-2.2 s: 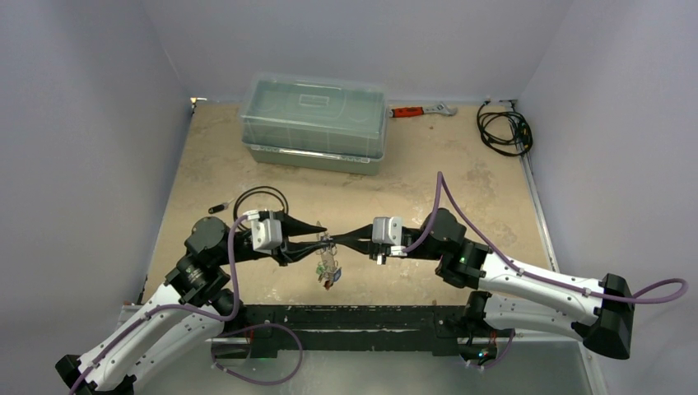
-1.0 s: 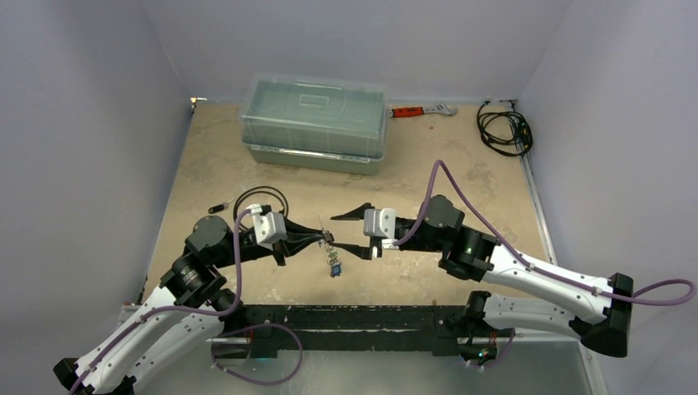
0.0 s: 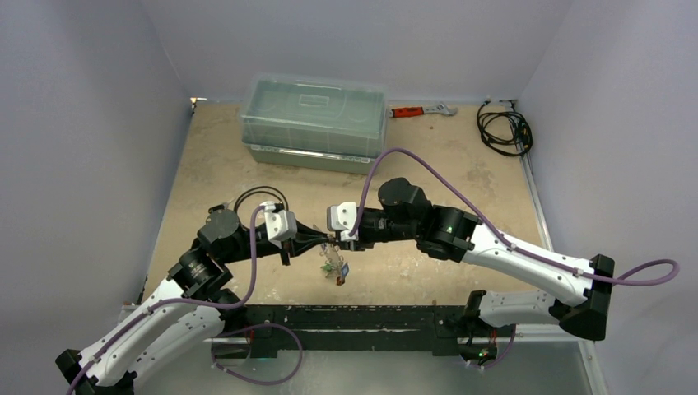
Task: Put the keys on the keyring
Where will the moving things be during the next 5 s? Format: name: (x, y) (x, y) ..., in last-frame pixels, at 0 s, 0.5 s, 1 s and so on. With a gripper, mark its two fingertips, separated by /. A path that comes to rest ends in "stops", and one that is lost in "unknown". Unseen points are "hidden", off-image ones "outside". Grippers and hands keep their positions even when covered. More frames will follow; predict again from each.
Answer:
metal keyring plate with tagged keys: (330, 253) (329, 252) (326, 249) (329, 242) stops
key with blue tag: (328, 242) (328, 241) (326, 237) (328, 228) (326, 228) (326, 234) (327, 231) (326, 230) (326, 230) (327, 234) (330, 235)
robot's left gripper: (328, 235)/(328, 237) (327, 233)/(327, 235) (325, 235)/(325, 236) (315, 221)/(320, 240) (320, 220)/(324, 235) (324, 221)/(327, 230) (325, 227)/(325, 228) (321, 225)/(321, 227) (318, 216)/(325, 236) (323, 220)/(326, 232) (326, 228)/(327, 233)
robot's right gripper: (328, 240)/(327, 226) (328, 233)/(328, 233) (326, 230)/(326, 230) (333, 223)/(333, 223) (330, 221)/(330, 221) (327, 228)/(327, 228) (330, 224)/(330, 224) (330, 222)/(330, 222) (331, 220)/(331, 220) (330, 225)/(330, 225) (328, 230)/(328, 230)

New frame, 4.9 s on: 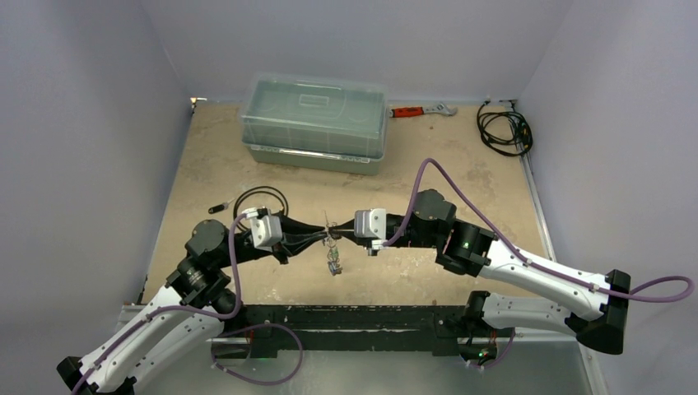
key with blue tag: (330, 235) (330, 238) (325, 238) (327, 240) (327, 240) (328, 231) (325, 221) (321, 224) (320, 229) stops
robot's left gripper: (326, 228)/(327, 232) (325, 233)/(325, 234) (322, 233)/(323, 235) (324, 233)/(324, 235) (324, 233)/(325, 234) (314, 216)/(321, 240) (314, 213)/(321, 235) (316, 215)/(322, 232) (317, 221)/(320, 229) (319, 226)/(319, 227) (319, 226)/(320, 228)
robot's right gripper: (328, 230)/(328, 230) (327, 232)/(327, 232) (327, 233)/(327, 211) (325, 237)/(324, 226) (324, 235)/(324, 233) (327, 226)/(327, 226) (329, 211)/(329, 211) (327, 218)/(327, 218) stops

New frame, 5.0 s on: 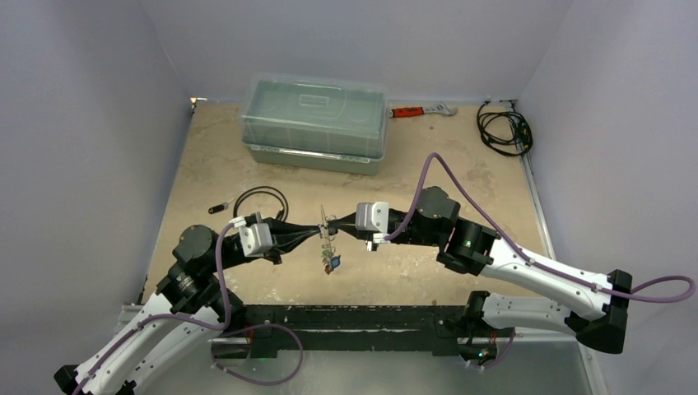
robot's left gripper: (319, 226)/(320, 228) (317, 219)/(322, 236) (319, 223)/(322, 232) (320, 231)/(321, 233) (322, 234)/(323, 236) (323, 234)/(324, 236) (323, 233)/(323, 234) (322, 232)/(324, 237) (320, 235)/(322, 251) (319, 226)/(322, 237) (321, 229)/(322, 232)
robot's right gripper: (327, 222)/(327, 222) (326, 223)/(326, 223) (322, 230)/(322, 230) (321, 231)/(321, 231) (324, 235)/(324, 217) (322, 238)/(321, 227) (323, 234)/(323, 234) (325, 235)/(325, 235) (333, 224)/(333, 224) (332, 227)/(332, 227) (329, 229)/(329, 229)

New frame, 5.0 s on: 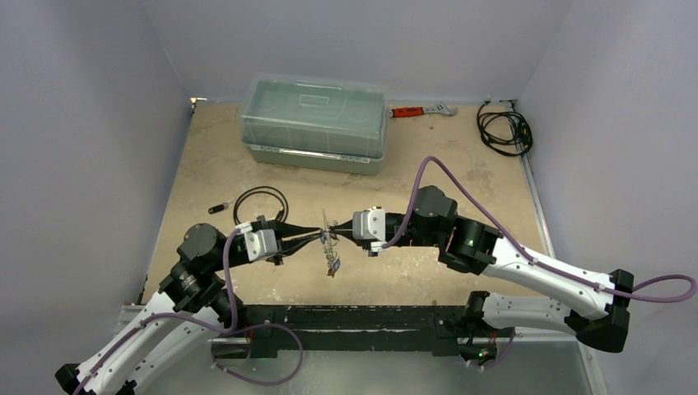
metal keyring plate with tagged keys: (328, 242) (330, 243) (328, 244) (327, 248) (325, 245) (324, 247) (326, 254) (325, 257) (327, 246) (331, 247) (332, 250)
key with blue tag: (324, 236) (326, 234) (324, 234) (318, 237) (317, 239) (314, 241) (312, 245) (311, 245) (313, 243) (316, 247) (316, 249)
robot's right gripper: (329, 229)/(329, 229) (324, 228)/(324, 228) (324, 230)/(324, 230) (322, 230)/(322, 230) (318, 234)/(318, 234) (317, 237)/(317, 237) (314, 239)/(314, 239) (313, 236)/(313, 236) (325, 230)/(326, 207) (327, 244)/(326, 229) (326, 236)/(326, 229)

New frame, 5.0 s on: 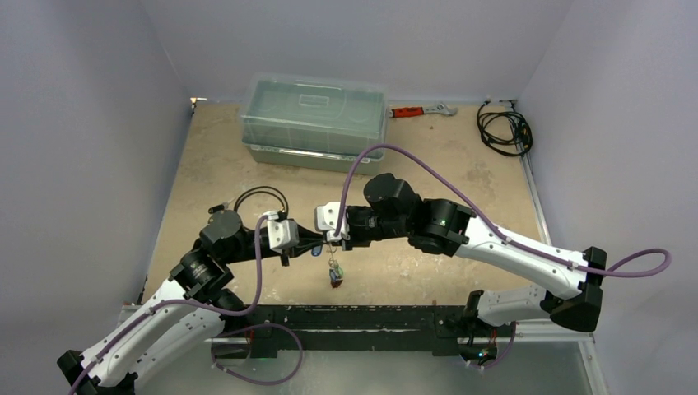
metal keyring plate with tagged keys: (332, 250) (332, 251) (332, 243) (330, 246) (331, 243) (332, 239) (311, 252) (330, 255) (338, 264) (335, 269) (339, 273)
key with blue tag: (316, 249) (318, 247) (326, 236) (325, 235) (325, 236) (320, 233) (312, 225) (317, 240) (328, 255) (329, 254) (328, 248)
robot's left gripper: (328, 238)/(328, 239) (326, 236)/(327, 241) (320, 228)/(323, 242) (321, 232)/(322, 239) (322, 234)/(323, 236) (323, 234)/(323, 236) (323, 228)/(325, 233) (309, 213)/(318, 244) (325, 226)/(328, 257) (327, 232)/(328, 261) (328, 235)/(329, 254)
robot's right gripper: (326, 236)/(326, 229) (324, 235)/(324, 235) (331, 228)/(331, 228) (327, 228)/(327, 228) (326, 233)/(326, 233) (317, 230)/(317, 230) (313, 225)/(313, 225) (325, 242)/(325, 242) (333, 254)/(333, 254) (331, 245)/(331, 245) (327, 242)/(327, 242)

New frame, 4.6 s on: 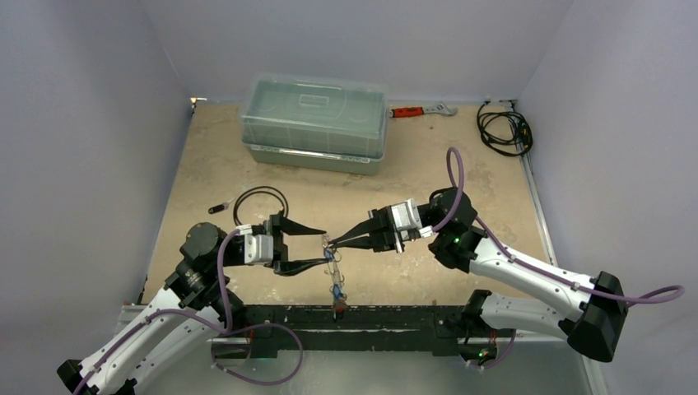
metal keyring plate with tagged keys: (333, 270) (341, 275) (354, 262) (329, 257) (343, 234) (345, 236) (339, 240) (341, 248) (336, 244) (331, 243) (322, 240)
key with blue tag: (328, 252) (327, 247) (326, 244) (324, 241) (331, 235) (333, 232) (332, 233) (332, 232) (332, 230) (328, 228) (325, 223)
robot's left gripper: (327, 234)/(328, 258) (329, 239)/(329, 251) (327, 244)/(328, 246) (319, 223)/(324, 248) (311, 207)/(322, 237) (323, 222)/(326, 235) (328, 218)/(332, 236) (335, 222)/(337, 237) (335, 232)/(335, 234) (333, 230)/(333, 231) (328, 226)/(329, 228)
robot's right gripper: (330, 243)/(330, 243) (326, 242)/(326, 242) (327, 239)/(327, 239) (329, 228)/(329, 228) (333, 223)/(333, 223) (335, 222)/(335, 222) (335, 223)/(335, 223) (335, 224)/(335, 224) (336, 224)/(336, 224) (335, 219)/(335, 219) (335, 211)/(335, 211)

